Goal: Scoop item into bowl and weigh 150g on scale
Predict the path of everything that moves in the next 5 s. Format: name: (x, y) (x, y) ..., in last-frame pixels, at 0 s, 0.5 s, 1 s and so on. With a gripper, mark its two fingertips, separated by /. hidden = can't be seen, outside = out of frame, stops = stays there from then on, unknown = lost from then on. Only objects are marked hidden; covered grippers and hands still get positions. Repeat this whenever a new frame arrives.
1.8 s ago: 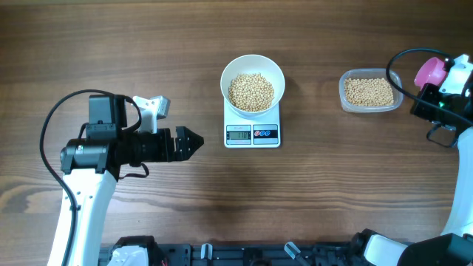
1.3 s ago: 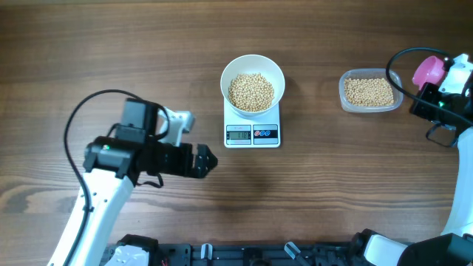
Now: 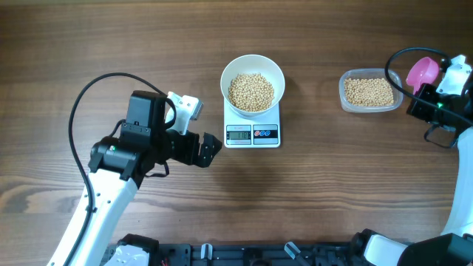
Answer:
pink plastic scoop: (422, 75) (421, 78) (396, 86) (378, 93) (382, 92) (380, 90) (369, 89) (361, 91) (364, 96) (380, 99) (391, 100)
robot's right gripper: (414, 101)/(415, 101) (413, 103)/(414, 103) (405, 119)/(405, 119) (386, 117)/(387, 117) (383, 117)/(383, 117) (386, 112)/(386, 112) (364, 113)/(364, 113) (353, 117)/(353, 117) (357, 121)/(358, 121) (382, 121)/(382, 121) (385, 127)/(385, 127)

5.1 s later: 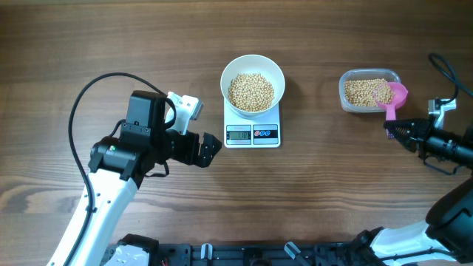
pink plastic scoop: (392, 100) (365, 81) (297, 70) (268, 72) (265, 68) (265, 66) (261, 68) (258, 69) (258, 68) (258, 67) (263, 70)
robot's right gripper: (386, 124)/(386, 124) (368, 111)/(368, 111) (302, 97)/(302, 97) (279, 103)/(279, 102) (278, 97)/(278, 97) (284, 94)/(284, 94) (281, 95)/(281, 95) (279, 96)/(279, 96) (281, 91)/(281, 91) (282, 92)/(282, 91) (278, 101)/(278, 101)

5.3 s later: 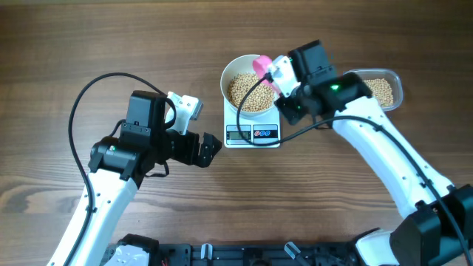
pink plastic scoop: (266, 71) (273, 61) (368, 56) (383, 86) (385, 89) (382, 91) (369, 90) (363, 91) (359, 94) (344, 100) (329, 106)
robot's right gripper: (286, 100)/(286, 100) (292, 91)/(292, 91) (383, 98)/(383, 98) (384, 115)/(384, 115) (386, 114)/(386, 114) (385, 119)/(385, 119) (377, 114)/(377, 114) (369, 119)/(369, 119) (370, 123)/(371, 123) (373, 113)/(373, 113) (335, 137)/(335, 137)

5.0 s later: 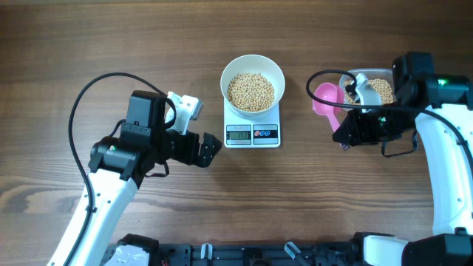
pink plastic scoop: (329, 106) (330, 112) (356, 127) (347, 137) (354, 117) (368, 97) (380, 82) (373, 84) (364, 88) (362, 91) (367, 93)
robot's right gripper: (335, 137)/(335, 137) (330, 140)/(330, 141) (350, 153)/(351, 153) (351, 152)/(351, 152) (354, 141)/(354, 141) (380, 98)/(380, 98) (384, 104)/(384, 104) (378, 105)/(378, 105) (362, 110)/(362, 110) (356, 110)/(356, 110) (369, 112)/(369, 112)

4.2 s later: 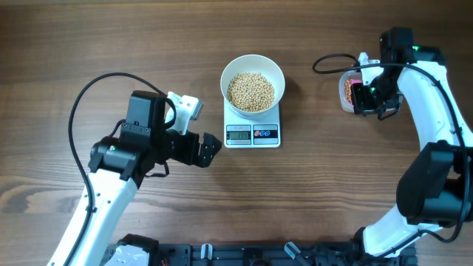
pink plastic scoop: (360, 89) (364, 92) (369, 94) (374, 93) (379, 89) (375, 71) (339, 59) (282, 70) (259, 78) (260, 73) (262, 71)
robot's right gripper: (358, 110)/(358, 110) (362, 111)/(362, 111) (375, 112)/(376, 112) (379, 111)/(379, 111) (388, 108)/(388, 108) (388, 95)/(388, 95) (347, 86)/(347, 86) (300, 99)/(301, 99) (274, 97)/(274, 97) (281, 91)/(281, 91) (281, 90)/(281, 90)

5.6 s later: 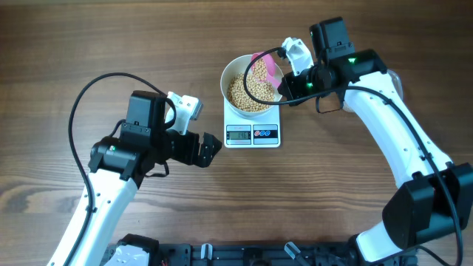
pink plastic scoop: (265, 70) (263, 69) (268, 61) (269, 59) (268, 64) (266, 69) (264, 74) (263, 77) (261, 79) (266, 76) (263, 79)
robot's right gripper: (281, 90)/(281, 89) (278, 90)/(278, 90) (286, 81)/(286, 81) (286, 81)/(286, 81) (285, 84)/(285, 84) (282, 91)/(282, 91) (282, 94)/(282, 94) (279, 96)/(279, 96) (279, 98)/(279, 98) (284, 93)/(285, 93) (282, 99)/(282, 99)

